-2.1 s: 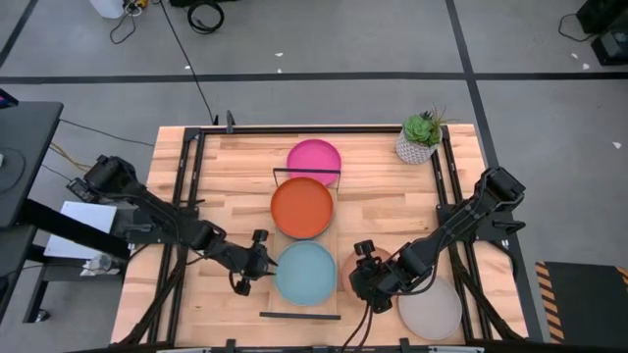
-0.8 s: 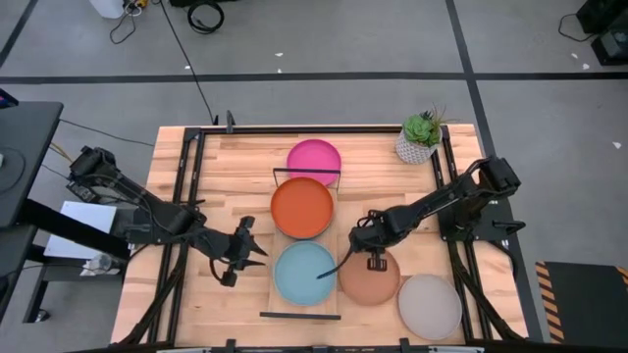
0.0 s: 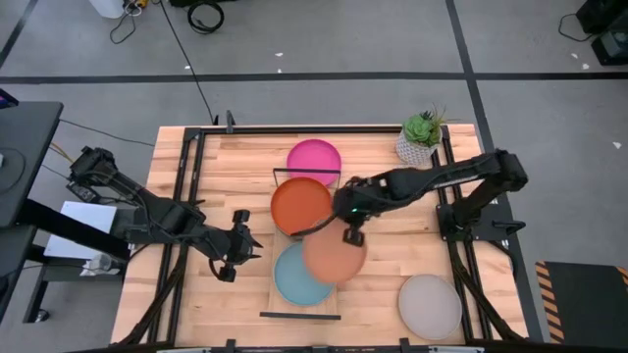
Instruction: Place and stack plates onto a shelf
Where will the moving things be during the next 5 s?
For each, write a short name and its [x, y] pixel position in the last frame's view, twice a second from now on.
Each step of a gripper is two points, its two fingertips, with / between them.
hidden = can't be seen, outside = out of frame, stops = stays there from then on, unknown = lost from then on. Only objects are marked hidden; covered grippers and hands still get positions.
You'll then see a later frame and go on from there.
peach plate: [335, 252] [308, 267] [306, 273] stops
light grey plate: [430, 307] [430, 307] [430, 307] [430, 307] [430, 307] [430, 307] [428, 307] [407, 304] [356, 266] [314, 268] [305, 269]
robot's right gripper: [340, 218]/[340, 218] [312, 237]/[312, 235] [319, 247]/[318, 243] [329, 273]/[328, 268] [336, 274]/[335, 270] [398, 285]/[396, 276] [412, 285]/[409, 278] [403, 274]/[403, 274] [361, 226]/[361, 226] [318, 236]/[318, 236] [316, 237]/[315, 232]

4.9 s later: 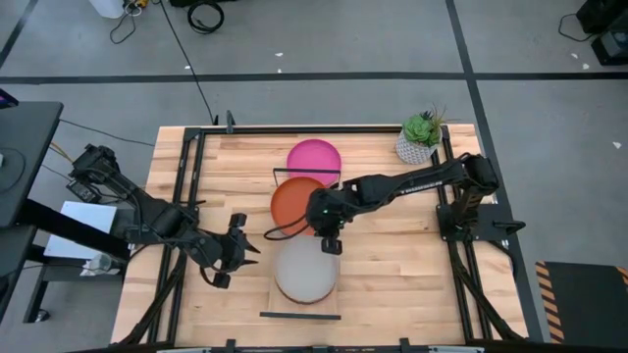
pink plate: [314, 163] [314, 163] [314, 163] [314, 163] [314, 163] [314, 163] [314, 163] [314, 163] [341, 165] [356, 173] [365, 178]
robot's left gripper: [260, 254]/[258, 262] [262, 246]/[260, 254] [265, 238]/[264, 246] [261, 236]/[260, 244] [263, 233]/[263, 241] [274, 220]/[274, 227] [276, 220]/[276, 227] [269, 239]/[268, 247] [265, 242]/[264, 249] stops
robot's right gripper: [315, 237]/[315, 233] [325, 243]/[325, 237] [342, 220]/[342, 214] [359, 208]/[360, 202] [372, 210]/[374, 204] [365, 191]/[368, 186] [346, 167]/[348, 163] [331, 169]/[333, 166] [351, 185]/[353, 181] [369, 204]/[370, 199] [365, 203]/[367, 193]

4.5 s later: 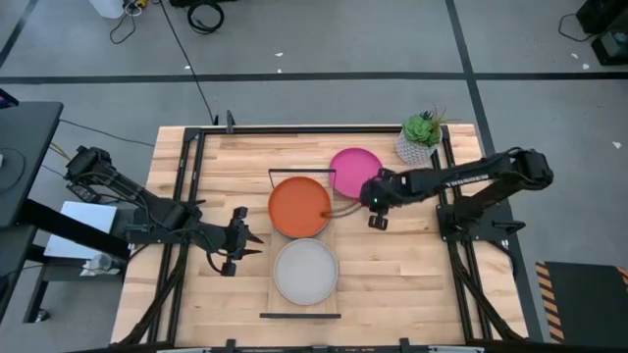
pink plate: [356, 173] [365, 178] [374, 184] [371, 199] [339, 221] [310, 215] [299, 209] stops
robot's left gripper: [263, 244]/[262, 251] [264, 244]/[263, 251] [264, 244]/[263, 251] [264, 245]/[262, 253] [264, 235]/[264, 241] [258, 227]/[258, 234] [258, 224]/[258, 231] [255, 227]/[255, 234] [246, 216]/[246, 222] [244, 217]/[244, 224] [244, 229]/[242, 236]
robot's right gripper: [369, 204]/[370, 199] [365, 203]/[367, 193] [370, 199]/[370, 195] [381, 227]/[381, 226] [355, 249]/[355, 249] [323, 241]/[323, 240] [321, 235]/[319, 229] [339, 234]/[339, 228] [363, 220]/[364, 214] [382, 208]/[383, 203] [388, 200]/[388, 195]

